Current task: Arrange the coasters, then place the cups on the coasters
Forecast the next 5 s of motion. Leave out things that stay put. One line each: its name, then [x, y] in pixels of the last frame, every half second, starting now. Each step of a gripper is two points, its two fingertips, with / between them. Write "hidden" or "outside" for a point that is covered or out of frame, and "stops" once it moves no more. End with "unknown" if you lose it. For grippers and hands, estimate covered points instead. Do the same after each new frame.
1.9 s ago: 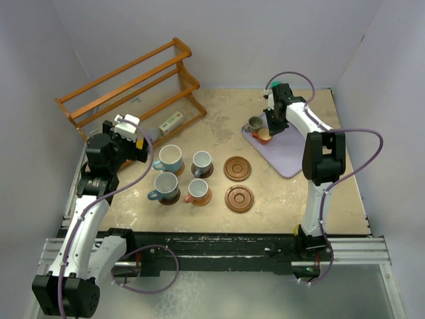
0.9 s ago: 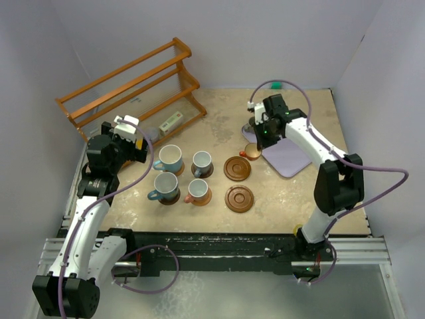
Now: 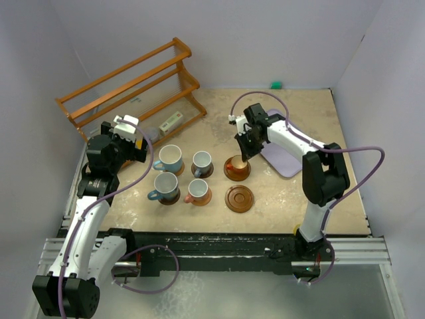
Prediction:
robot's right gripper: [244, 160]/[244, 160] [243, 159]/[243, 159] [243, 159]/[243, 158] [242, 159]/[243, 159] [241, 161]/[245, 158] [239, 145]/[248, 139] [253, 113]/[263, 109] [257, 117]/[267, 114] [259, 123]/[265, 121] [261, 125]/[262, 124] [263, 123]/[264, 123]

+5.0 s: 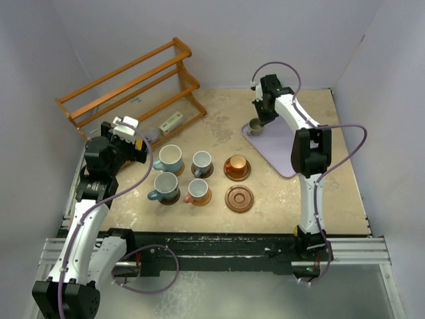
small grey-green cup: [255, 127] [265, 124] [260, 165] [250, 183] [242, 193] [240, 195] stops
robot's left gripper: [122, 131]/[148, 141] [121, 131]/[147, 141] [119, 128]/[145, 139] [114, 124]/[141, 134] [114, 127]/[139, 137] [114, 128]/[139, 137] [113, 128]/[139, 137] [114, 129]/[139, 137] [113, 129]/[138, 138] stops
robot's right gripper: [262, 124]/[263, 124] [273, 117]/[274, 116] [266, 159]/[267, 159] [254, 180]/[255, 180] [247, 188]/[247, 187] [245, 190]/[245, 189] [244, 191]/[245, 190] [243, 191]/[246, 189] [242, 190]/[247, 187] [242, 190]/[249, 185] [241, 195]/[246, 184]

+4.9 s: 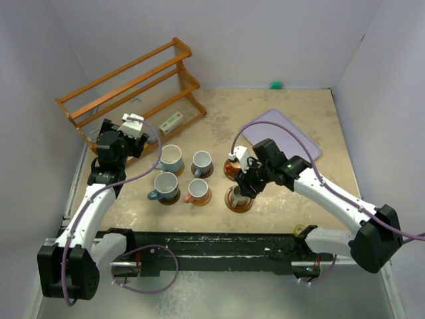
robot's right gripper: [241, 194]/[246, 184] [243, 203]/[244, 190] [239, 203]/[240, 193] [237, 204]/[238, 196] [237, 204]/[238, 197] [234, 200]/[237, 186] [247, 162]/[261, 145] [275, 135]/[299, 128] [293, 129]/[320, 126] [299, 129]/[327, 127] [300, 130]/[329, 127]

